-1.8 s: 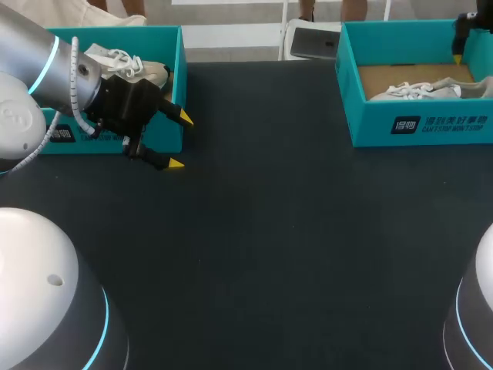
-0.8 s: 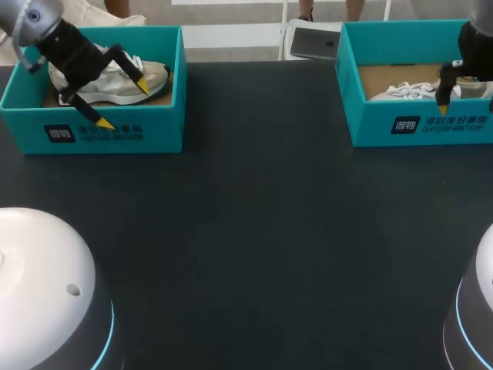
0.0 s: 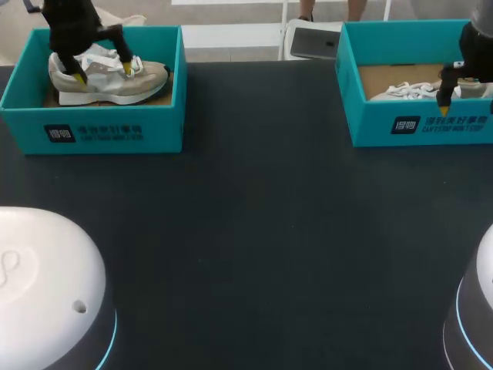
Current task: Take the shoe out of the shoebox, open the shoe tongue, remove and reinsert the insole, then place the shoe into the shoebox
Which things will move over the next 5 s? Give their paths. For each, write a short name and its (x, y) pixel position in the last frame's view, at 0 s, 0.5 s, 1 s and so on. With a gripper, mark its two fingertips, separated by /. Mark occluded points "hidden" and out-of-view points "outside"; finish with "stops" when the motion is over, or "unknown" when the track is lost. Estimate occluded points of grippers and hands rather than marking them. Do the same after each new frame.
beige and white sneaker: (108, 77) (108, 77) (108, 77) (108, 77) (108, 77) (106, 72) (101, 59) (96, 47) (87, 23) (82, 4) (90, 12)
robot's left gripper: (126, 76)/(88, 84) (106, 62)/(68, 62) (97, 59)/(59, 55) (74, 53)/(37, 49) (69, 66)/(37, 62) (65, 74)/(45, 71) (62, 82)/(47, 80) (47, 70)/(41, 69) (26, 28)/(19, 26) (15, 7)/(8, 6) (25, 21)/(18, 20)

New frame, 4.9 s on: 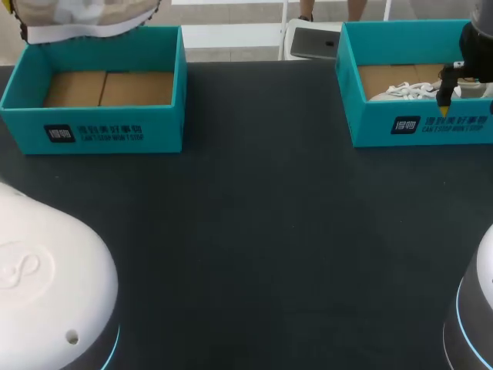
beige and white sneaker: (83, 5) (118, 38) (169, 76) (206, 104) (227, 130) (247, 162) (267, 194) (272, 213) (266, 223) (261, 233) (255, 241)
robot's left gripper: (20, 16)/(13, 15) (48, 49)/(40, 48) (93, 88)/(84, 88) (136, 117)/(127, 116) (135, 118)/(126, 117) (147, 135)/(139, 134) (187, 188)/(178, 187) (194, 217)/(186, 216) (189, 225)/(182, 225) (188, 229)/(180, 229) (183, 239)/(175, 238)

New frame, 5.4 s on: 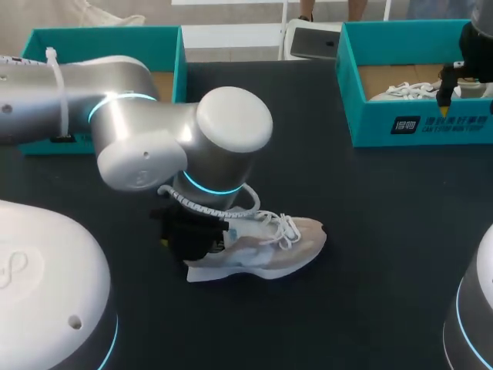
robot's left gripper: (189, 248)/(168, 245) (207, 234)/(163, 231) (204, 208)/(157, 216) (188, 187)/(142, 205) (172, 187)/(132, 216) (146, 192)/(114, 228) (139, 191)/(116, 232) (140, 214)/(127, 254) (146, 226)/(138, 265) stops

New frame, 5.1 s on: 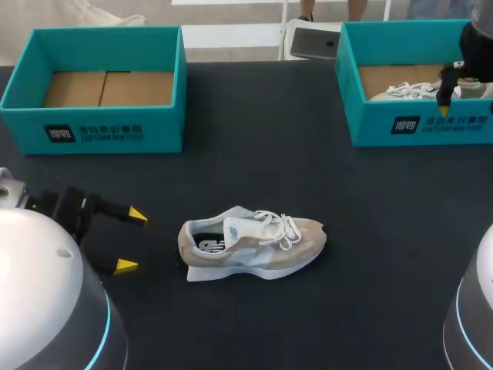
robot's left gripper: (145, 228)/(137, 267) (150, 231)/(143, 271) (162, 231)/(156, 270) (184, 234)/(180, 273) (198, 237)/(195, 275) (202, 238)/(202, 274) (197, 235)/(196, 268) stops
robot's right gripper: (444, 118)/(487, 116) (444, 118)/(487, 116) (444, 118)/(487, 116) (444, 118)/(487, 116) (444, 118)/(487, 116) (444, 118)/(487, 116) (444, 118)/(487, 116) (444, 118)/(487, 116) (420, 127)/(464, 129) (352, 145)/(396, 151) (346, 147)/(390, 153)

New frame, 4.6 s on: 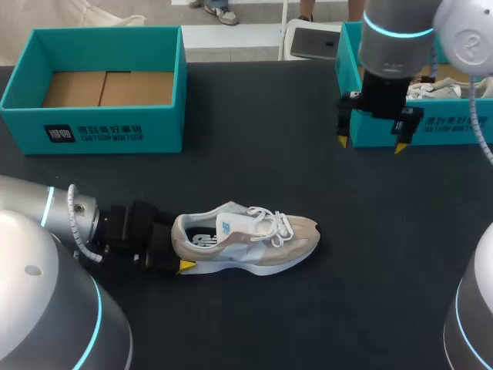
robot's right gripper: (347, 148)/(391, 153) (343, 149)/(388, 154) (273, 181)/(319, 184) (233, 208)/(279, 207) (211, 229)/(255, 224) (199, 239)/(241, 230) (211, 242)/(250, 228) (224, 243)/(261, 229) (243, 237)/(266, 227) (261, 230)/(262, 229) (277, 228)/(286, 225)

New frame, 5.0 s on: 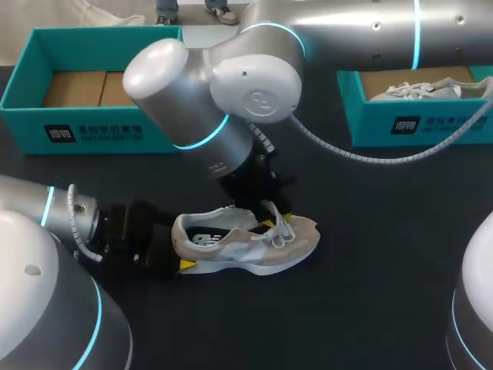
robot's right gripper: (277, 228)/(286, 225) (291, 226)/(315, 219) (302, 236)/(341, 227) (306, 237)/(346, 229) (300, 204)/(342, 195) (249, 165)/(283, 156) (222, 166)/(224, 165) (221, 167)/(221, 167) (231, 201)/(231, 201) (221, 228)/(221, 228) (228, 237)/(230, 232)

